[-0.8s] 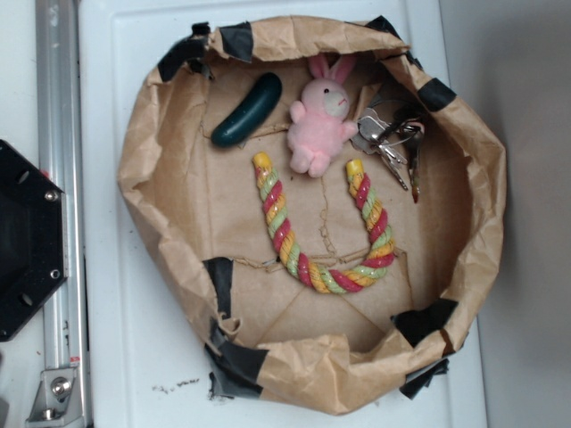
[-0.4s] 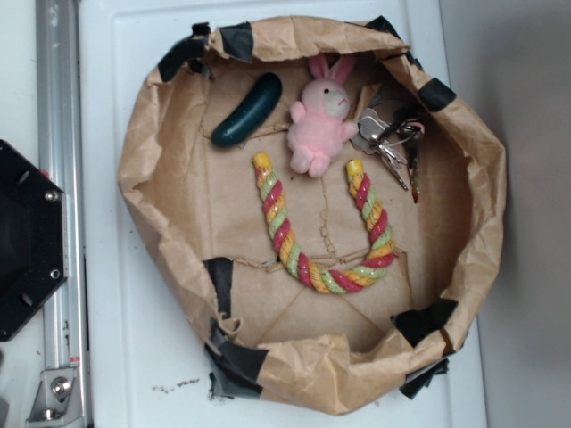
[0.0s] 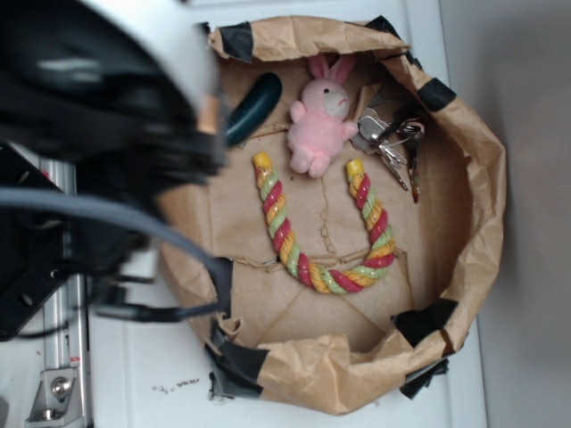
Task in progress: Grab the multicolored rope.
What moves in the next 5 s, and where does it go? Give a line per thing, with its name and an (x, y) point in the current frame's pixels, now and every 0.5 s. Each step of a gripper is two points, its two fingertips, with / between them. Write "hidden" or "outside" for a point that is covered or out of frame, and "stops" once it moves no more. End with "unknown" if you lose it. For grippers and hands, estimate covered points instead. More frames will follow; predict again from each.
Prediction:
multicolored twisted rope: (325, 233) (325, 233) (325, 233) (325, 233) (325, 233) (325, 233) (325, 233) (327, 231) (326, 229) (321, 243) (317, 257)
robot's right gripper: (174, 135)/(151, 264) (383, 156)/(319, 221) (401, 189)/(329, 236) (399, 190)/(328, 236) (352, 205)/(264, 246) (402, 193)/(322, 237) (414, 206)/(342, 242) (418, 217)/(368, 242) (398, 229)/(368, 243) (357, 241)/(332, 263) (352, 204)/(338, 244)

